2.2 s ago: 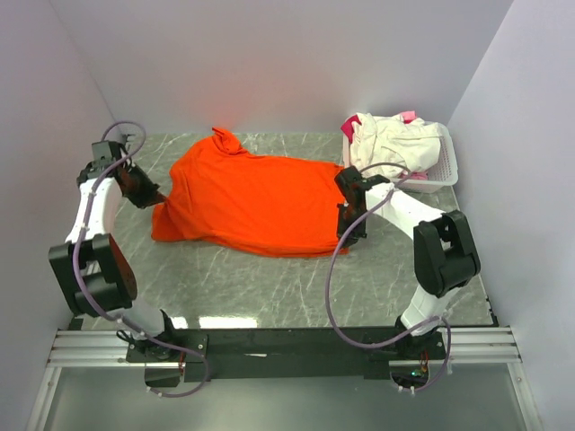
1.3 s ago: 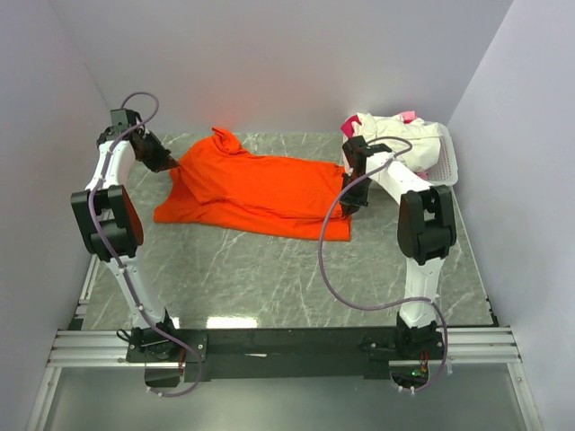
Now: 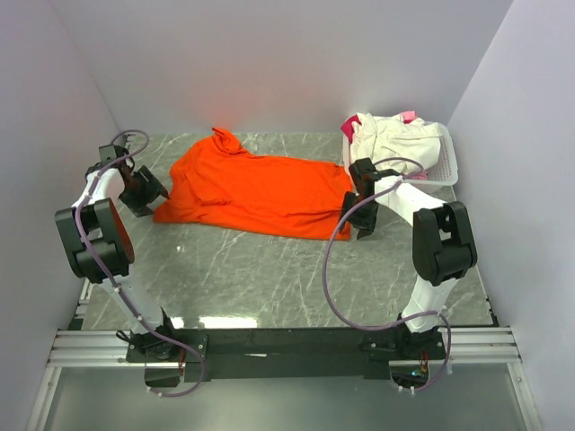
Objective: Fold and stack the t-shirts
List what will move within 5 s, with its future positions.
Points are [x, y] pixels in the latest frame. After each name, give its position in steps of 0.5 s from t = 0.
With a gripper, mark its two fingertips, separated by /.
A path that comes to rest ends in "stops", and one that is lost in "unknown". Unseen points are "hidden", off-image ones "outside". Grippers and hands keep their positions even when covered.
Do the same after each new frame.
orange t-shirt: [252, 190] [252, 190] [252, 190] [251, 191] [249, 199] [244, 219] stops
robot's left gripper: [155, 212]/[170, 198] [155, 216]/[168, 205] [158, 224]/[169, 215] [162, 216]/[162, 216] [157, 220]/[157, 220] [141, 239]/[141, 239] [124, 238]/[141, 224] [170, 221]/[185, 211] [182, 232]/[195, 224] [193, 232]/[194, 231] [200, 219]/[200, 219]
robot's right gripper: [341, 232]/[356, 237] [339, 231]/[352, 235] [338, 233]/[349, 237] [342, 237]/[342, 237] [344, 243]/[344, 243] [341, 268]/[341, 268] [337, 259]/[357, 262] [322, 246]/[340, 248] stops

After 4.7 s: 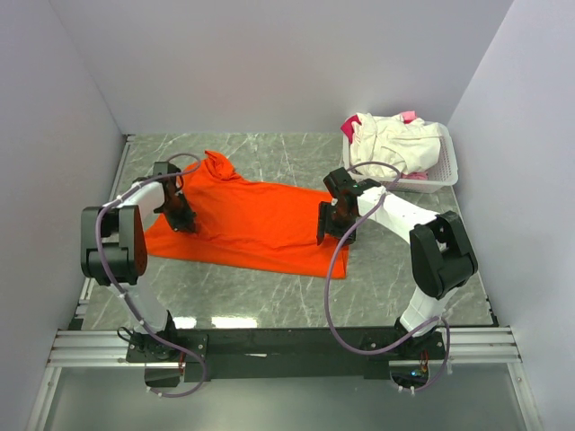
robot's left gripper: [196, 231]/[196, 231] [204, 215]/[204, 215] [216, 212]/[216, 212] [220, 213]/[225, 211] [218, 193]/[228, 189] [182, 214]/[191, 207] [190, 218]/[198, 211] [203, 207]/[211, 201] [203, 190]/[209, 183] [187, 208]/[194, 201] [175, 224]/[182, 217]
robot's right gripper: [319, 243]/[336, 246] [320, 243]/[337, 246] [321, 246]/[338, 249] [321, 246]/[339, 249] [321, 244]/[338, 247] [321, 244]/[338, 247] [321, 245]/[339, 247] [322, 245]/[339, 247] [323, 245]/[340, 247] [317, 228]/[335, 231] [314, 242]/[330, 245]

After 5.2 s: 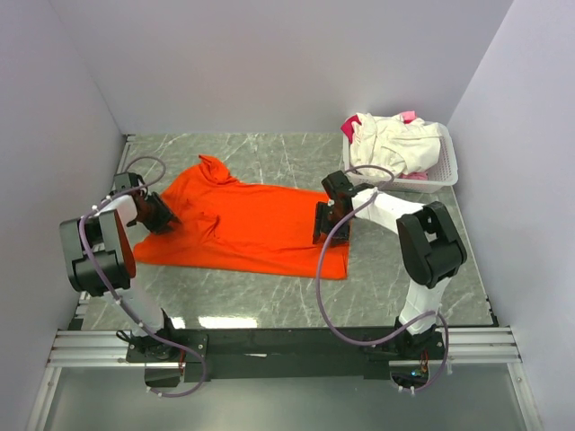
orange t-shirt: [243, 226] [241, 240] [246, 244] [250, 248] stops
robot's left gripper: [173, 228]/[179, 222] [167, 250]/[174, 243] [161, 244]/[167, 237] [169, 200]/[175, 193] [175, 174]/[181, 168] [185, 165]/[190, 160] [191, 165]/[197, 160] [194, 165]/[199, 160] [203, 172]/[208, 168] [208, 176]/[214, 170] [211, 175]/[214, 173]
robot's right gripper: [314, 242]/[329, 246] [317, 257]/[333, 262] [328, 270]/[345, 274] [346, 228]/[362, 233] [358, 221]/[372, 226] [357, 217]/[368, 222] [357, 219]/[368, 223] [358, 228]/[363, 230] [359, 231]/[359, 231] stops

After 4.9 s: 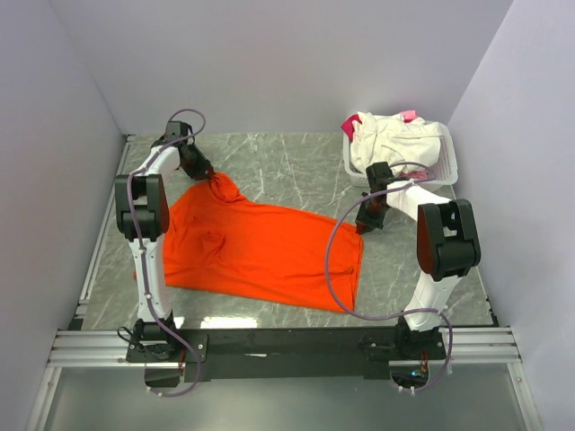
orange t-shirt: [250, 248] [250, 247] [251, 237] [252, 226] [250, 232] stops
robot's left gripper: [210, 177]/[215, 173] [215, 161]/[215, 161] [210, 131]/[210, 131] [186, 166]/[186, 166] [175, 192]/[175, 192] [167, 200]/[167, 200] [158, 217]/[168, 203] [192, 219]/[204, 211] [204, 236]/[216, 232] [200, 233]/[212, 230] [206, 231]/[209, 231]
robot's right gripper: [358, 232]/[358, 232] [359, 223]/[359, 223] [359, 199]/[359, 199] [354, 213]/[354, 213] [347, 224]/[347, 224] [351, 237]/[351, 237] [340, 238]/[351, 240] [323, 226]/[333, 227] [319, 233]/[328, 234] stops

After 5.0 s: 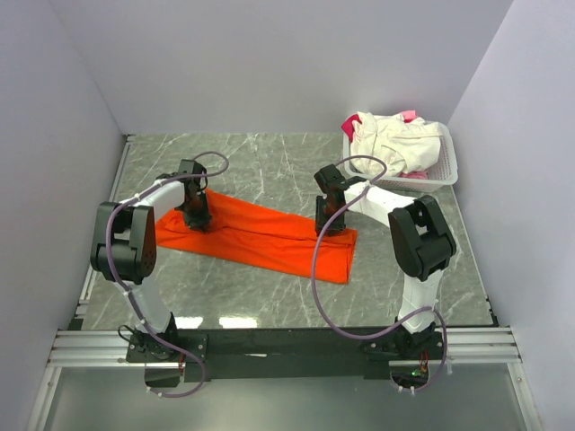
robot's left gripper: [206, 231]/[208, 231] [207, 234]/[207, 234] [202, 229]/[219, 222] [167, 224]/[179, 217] [163, 230]/[172, 225] [167, 230]/[171, 227] stops

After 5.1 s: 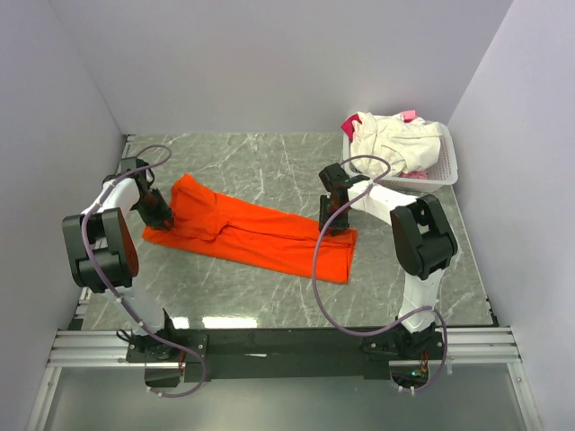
robot's left gripper: [170, 229]/[175, 226] [168, 226]/[173, 222] [167, 225]/[172, 222] [169, 228]/[172, 226] [170, 227]/[170, 227] [168, 227]/[168, 227] [168, 237]/[168, 237] [166, 247]/[173, 243] [158, 203]/[172, 192] [173, 185]/[185, 174] [187, 179]/[198, 169]
robot's right gripper: [323, 234]/[331, 234] [323, 233]/[331, 234] [323, 233]/[331, 234] [323, 233]/[331, 234] [323, 233]/[331, 234] [322, 233]/[331, 234] [322, 234]/[330, 235] [322, 234]/[330, 235] [330, 240]/[340, 241] [339, 243]/[348, 244] [357, 239]/[366, 241]

